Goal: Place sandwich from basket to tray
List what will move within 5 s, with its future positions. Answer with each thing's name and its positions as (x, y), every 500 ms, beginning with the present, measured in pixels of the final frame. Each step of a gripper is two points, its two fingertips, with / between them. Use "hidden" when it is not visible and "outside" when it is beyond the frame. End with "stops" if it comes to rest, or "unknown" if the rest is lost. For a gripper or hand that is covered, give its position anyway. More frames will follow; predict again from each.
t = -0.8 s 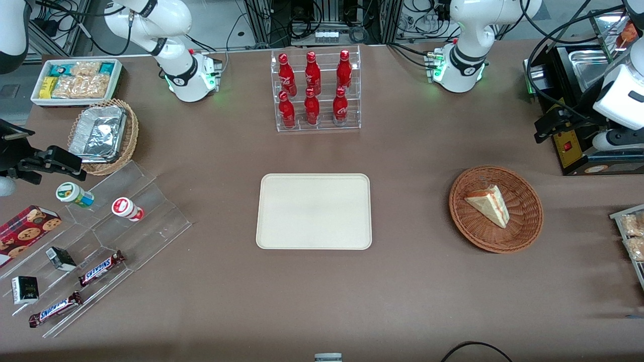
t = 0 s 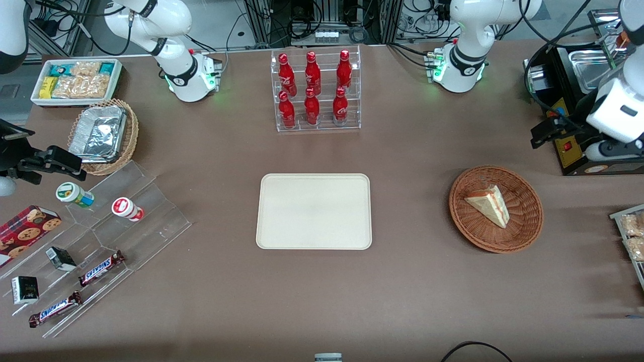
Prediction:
triangular sandwich: (490, 204) (490, 204) (490, 204) (490, 204) (490, 204) (490, 204) (492, 202) (486, 201) (435, 209) (387, 213) (353, 213)
gripper: (534, 145)/(575, 140) (532, 171)/(567, 160) (521, 196)/(547, 178) (510, 210)/(529, 190) (494, 215)/(510, 195) (487, 214)/(503, 195) (487, 207)/(494, 198) (488, 204)/(492, 200) (439, 212)/(443, 209) (382, 213)/(387, 211) (348, 206)/(353, 206)

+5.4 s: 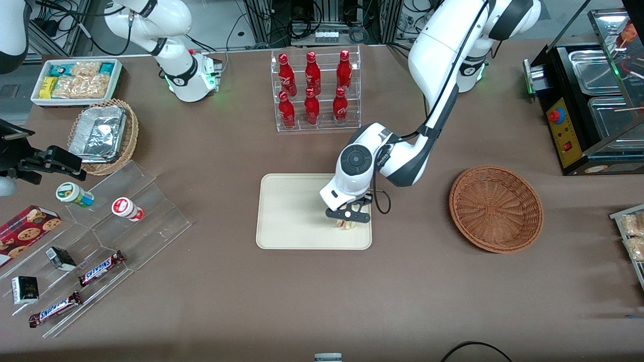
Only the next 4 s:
gripper: (347, 204)/(352, 205) (345, 203)/(350, 204) (345, 204)/(351, 205) (338, 204)/(356, 205) (334, 210)/(361, 210) (390, 210)/(421, 205) (438, 215)/(472, 206) (482, 187)/(519, 181) (522, 159)/(562, 155)

